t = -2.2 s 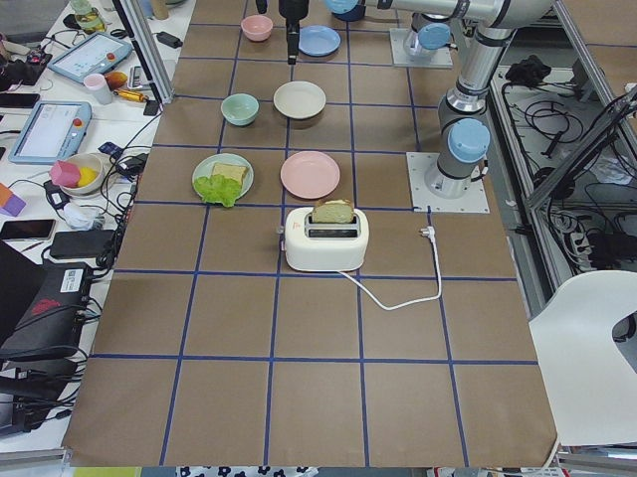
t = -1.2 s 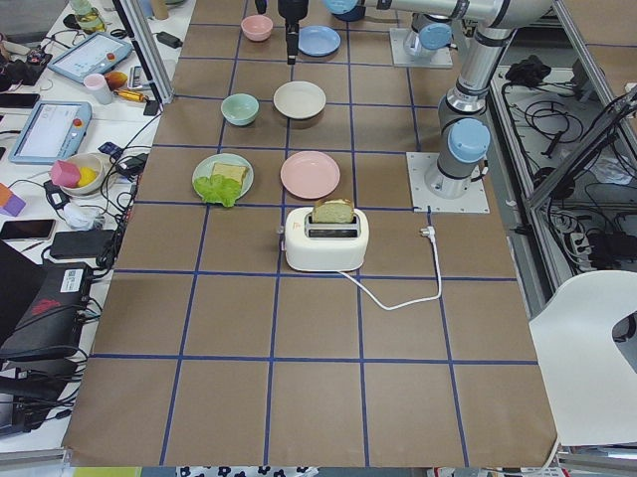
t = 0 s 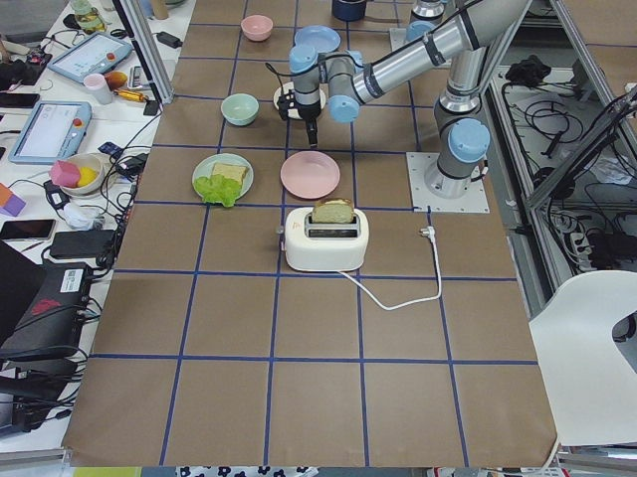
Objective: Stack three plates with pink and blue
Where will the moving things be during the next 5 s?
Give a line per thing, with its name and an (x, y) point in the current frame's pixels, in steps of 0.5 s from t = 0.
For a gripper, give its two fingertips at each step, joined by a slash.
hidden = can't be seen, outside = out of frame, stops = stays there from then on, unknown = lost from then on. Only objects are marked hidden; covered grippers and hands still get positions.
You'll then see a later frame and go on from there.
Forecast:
pink plate: (310, 174) (310, 174) (310, 173) (306, 159) (298, 131) (290, 104) (289, 90) (295, 90) (301, 90) stops
robot's left gripper: (314, 147)/(312, 129) (316, 157)/(317, 141) (315, 154)/(316, 152) (310, 148)/(311, 147) (300, 113)/(300, 113) (292, 78)/(292, 77) (294, 69)/(294, 69) (301, 70)/(301, 69) (308, 73)/(308, 72) stops
robot's right gripper: outside outside (314, 2)/outside (316, 12)/(314, 5) (317, 18)/(314, 11) (318, 21)/(316, 16) (318, 24)/(316, 19) (320, 29)/(319, 24) stops

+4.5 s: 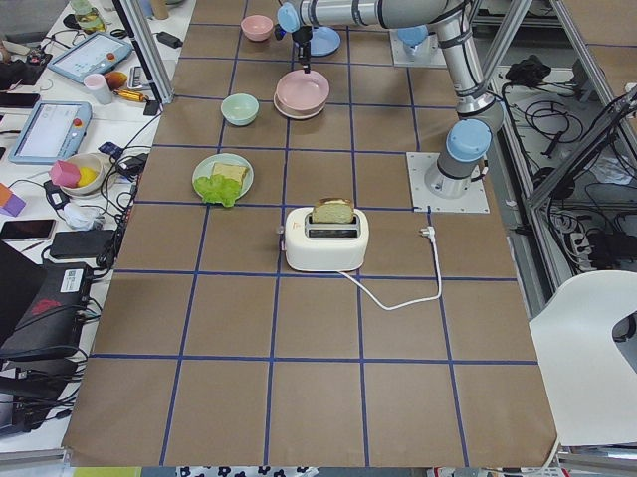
blue plate: (317, 41) (317, 41) (317, 41) (317, 41) (316, 40) (313, 40) (309, 39) (304, 38) (300, 42) (296, 49) (292, 55)
robot's left gripper: (308, 74)/(308, 73) (306, 76)/(306, 74) (291, 70)/(295, 58) (276, 54)/(280, 38) (271, 41)/(276, 21) (283, 53)/(286, 32) (292, 60)/(295, 40) (294, 67)/(297, 47) stops
robot's right gripper: (319, 29)/(318, 26) (318, 29)/(318, 26) (318, 29)/(319, 26) (319, 30)/(319, 28) (319, 29)/(319, 28) (318, 27)/(318, 27) (316, 24)/(316, 24) (312, 24)/(312, 24) (304, 27)/(304, 26) (296, 30)/(296, 30) (296, 40)/(296, 40)

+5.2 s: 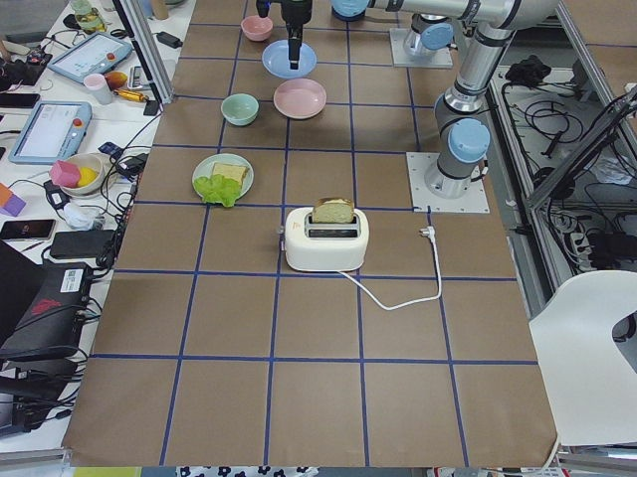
blue plate: (290, 59) (291, 68) (292, 77) (293, 83) (294, 89) (295, 90) (295, 92) (295, 92) (296, 93) stops
robot's right gripper: (297, 45)/(297, 44) (299, 51)/(299, 51) (301, 61)/(301, 60) (302, 64)/(303, 64) (303, 73)/(304, 72) (303, 75)/(304, 75) (304, 76)/(304, 76) (304, 76)/(304, 76) (304, 77)/(305, 76) (303, 77)/(306, 71) (295, 67)/(298, 56)

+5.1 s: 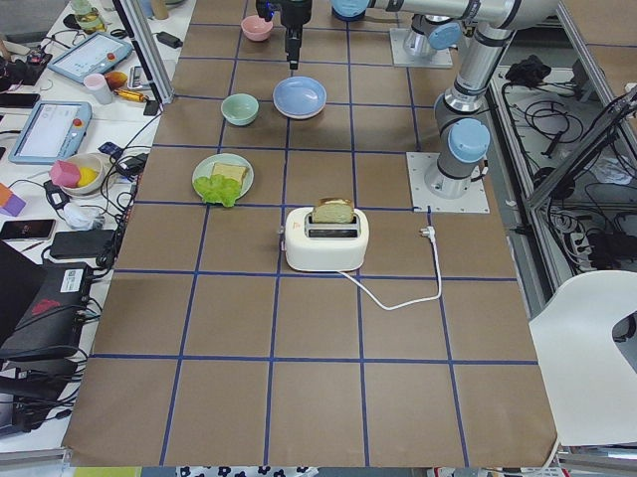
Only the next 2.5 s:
robot's right gripper: (292, 63)/(295, 52) (284, 34)/(285, 21) outside outside outside outside

